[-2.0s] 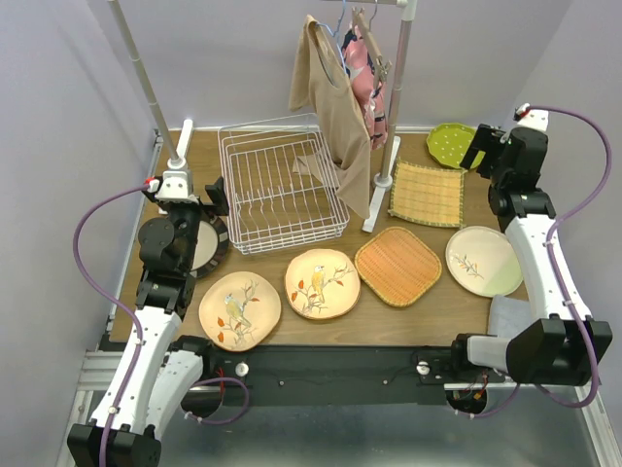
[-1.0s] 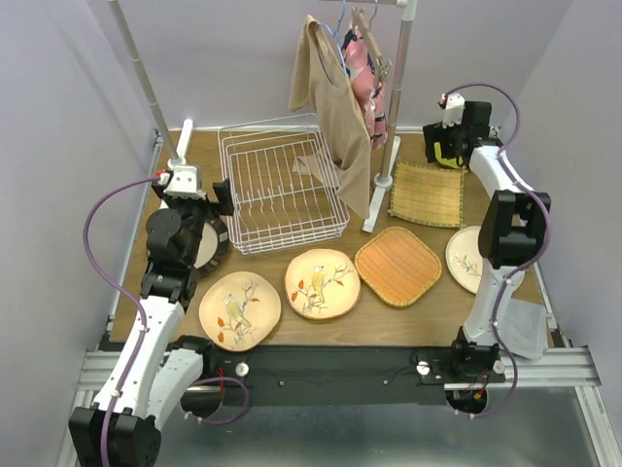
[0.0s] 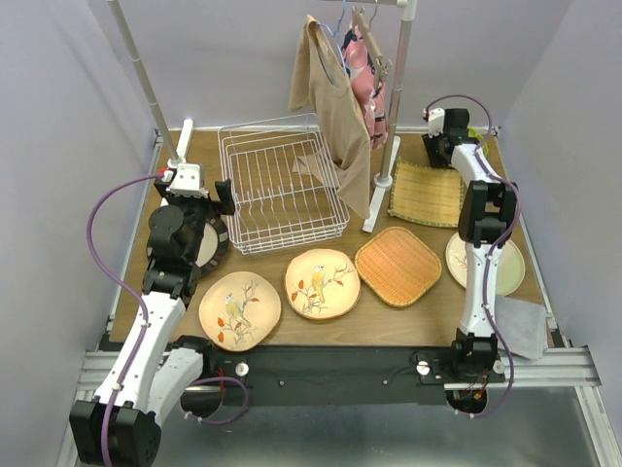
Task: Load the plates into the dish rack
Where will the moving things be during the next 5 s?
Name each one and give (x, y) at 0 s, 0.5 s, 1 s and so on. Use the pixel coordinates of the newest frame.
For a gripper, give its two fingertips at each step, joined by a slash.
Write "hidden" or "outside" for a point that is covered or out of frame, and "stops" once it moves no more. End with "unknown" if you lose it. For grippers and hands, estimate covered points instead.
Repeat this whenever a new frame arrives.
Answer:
green polka-dot plate: (460, 147) (461, 148) (459, 148) (456, 149) (443, 169) (428, 198) (418, 221) (410, 229) (413, 238) (419, 234) (406, 251)
robot's left gripper: (191, 176)/(227, 179) (193, 175)/(229, 179) (196, 173)/(232, 177) (216, 180)/(246, 183) (256, 199)/(275, 200) (331, 242)/(344, 236) (376, 255)/(393, 241) (395, 254)/(413, 240) (395, 251)/(404, 245) (393, 246)/(401, 243) (388, 250)/(395, 249)
robot's right gripper: (429, 162)/(438, 159) (433, 158)/(433, 158) (433, 152)/(433, 152) (437, 150)/(437, 150) (428, 182)/(428, 182) (425, 218)/(425, 218) (419, 249)/(419, 249) (418, 256)/(418, 256) (415, 269)/(415, 269) (412, 266)/(412, 266) (399, 277)/(402, 260)

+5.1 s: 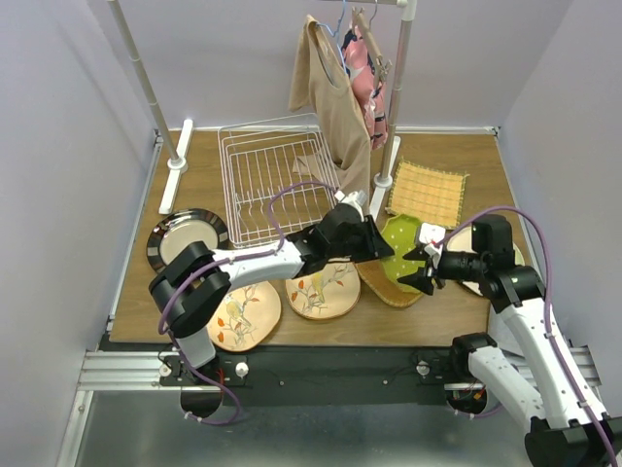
green polka-dot plate: (404, 253) (391, 250) (359, 233) (313, 216) (282, 200) (255, 184) (237, 175) (225, 172) (222, 175) (225, 180) (228, 185)
robot's left gripper: (387, 252)/(393, 251) (373, 249)/(379, 248) (336, 236)/(342, 236) (286, 216)/(291, 216) (248, 184)/(255, 183) (223, 175)/(230, 173) (211, 171)/(218, 169) (196, 163)/(204, 161) (200, 168)/(208, 166) (205, 169)/(213, 169) (211, 173)/(219, 173)
robot's right gripper: (398, 278)/(402, 257) (394, 266)/(410, 241) (417, 206)/(446, 199) (406, 211)/(430, 205) (412, 211)/(437, 205) (413, 215)/(436, 209) stops

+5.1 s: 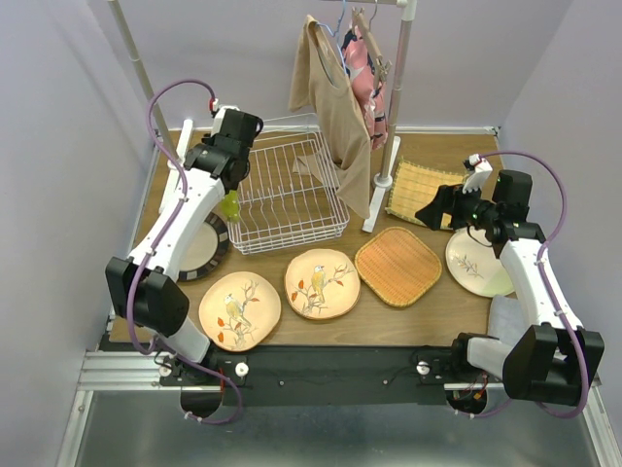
green polka-dot plate: (228, 186) (231, 188) (232, 191) stops
robot's left gripper: (211, 172)/(219, 172) (216, 177)/(224, 178) (219, 177)/(226, 177) (220, 181)/(227, 181) (217, 180)/(224, 180) (219, 180)/(226, 180) (232, 178)/(242, 178) (238, 178)/(247, 178) (232, 179)/(241, 179) stops

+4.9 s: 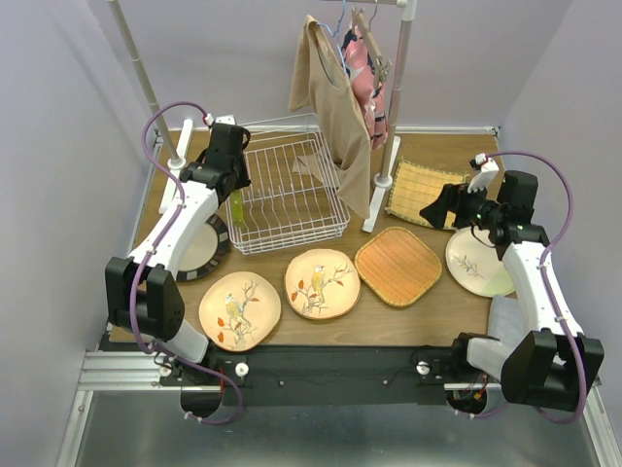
green polka-dot plate: (234, 192) (236, 195) (240, 197) stops
robot's left gripper: (232, 181)/(242, 179) (233, 187)/(243, 185) (234, 192)/(249, 188) (238, 209)/(252, 205) (234, 217)/(249, 213) (225, 209)/(243, 204) (227, 190)/(245, 185) (205, 164)/(231, 160) (210, 172)/(241, 174) (213, 180)/(243, 186) (213, 181)/(243, 188)
robot's right gripper: (421, 211)/(446, 207) (422, 211)/(446, 206) (422, 211)/(447, 206) (422, 211)/(447, 206) (422, 211)/(447, 206) (422, 211)/(447, 206) (420, 213)/(444, 208) (417, 219)/(439, 208) (415, 235)/(434, 221) (414, 243)/(432, 230) (414, 246)/(433, 235)

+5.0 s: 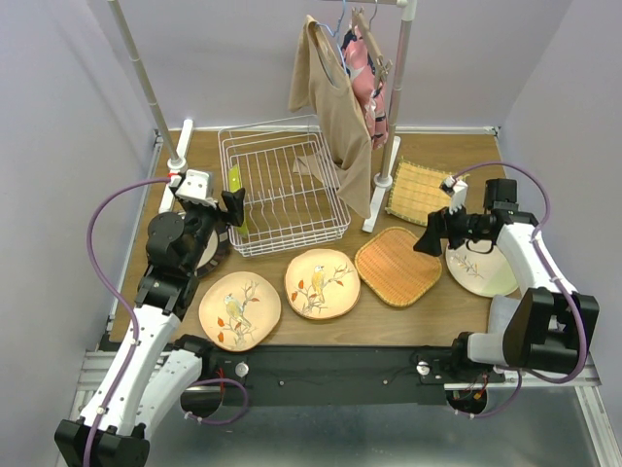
orange woven square plate: (398, 267) (398, 267) (398, 267) (398, 267) (398, 267) (397, 266) (395, 260) (395, 254) (398, 249) (392, 252) (395, 259)
robot's left gripper: (213, 181)/(243, 188) (214, 180)/(244, 188) (216, 181)/(245, 188) (216, 180)/(246, 187) (218, 180)/(247, 188) (220, 181)/(250, 189) (228, 181)/(256, 191) (256, 190)/(279, 203) (301, 223)/(316, 236) (320, 248)/(335, 253) (339, 263)/(354, 266)
robot's right gripper: (414, 247)/(433, 235) (414, 250)/(433, 239) (414, 253)/(433, 243) (412, 257)/(432, 248) (414, 254)/(434, 246) (415, 252)/(427, 249) (415, 250)/(415, 250) (426, 237)/(426, 237) (431, 227)/(431, 227) (424, 235)/(424, 235) (421, 232)/(421, 232)

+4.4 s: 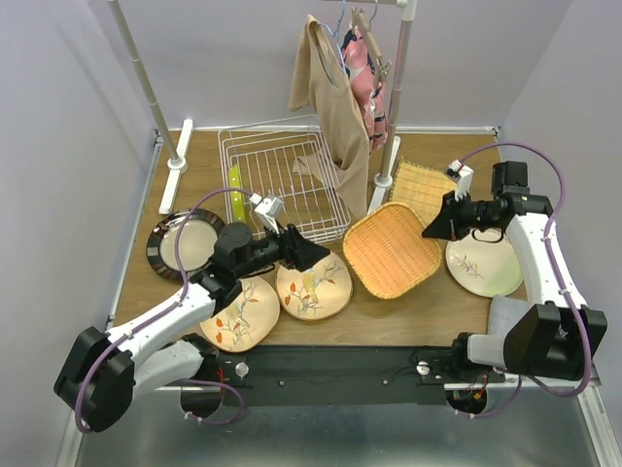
orange woven square plate: (392, 250) (394, 257) (397, 264) (399, 266) (400, 256) (399, 239) (394, 221) (388, 228) (384, 228) (343, 223) (307, 219)
robot's left gripper: (315, 243)/(330, 250) (337, 262)/(351, 266) (357, 261)/(373, 264) (355, 261)/(371, 264) (357, 272)/(373, 272) (359, 276)/(375, 271) (360, 265)/(374, 259) (361, 243)/(369, 238) (358, 233)/(358, 232) (328, 233)/(329, 233) (272, 208)/(274, 208)
robot's right gripper: (425, 232)/(425, 232) (421, 235)/(421, 235) (419, 236)/(419, 236) (422, 244)/(422, 244) (425, 235)/(425, 235) (426, 220)/(426, 220) (428, 204)/(428, 204) (425, 211)/(425, 211) (425, 217)/(425, 217) (422, 219)/(428, 216) (426, 208)/(440, 200)

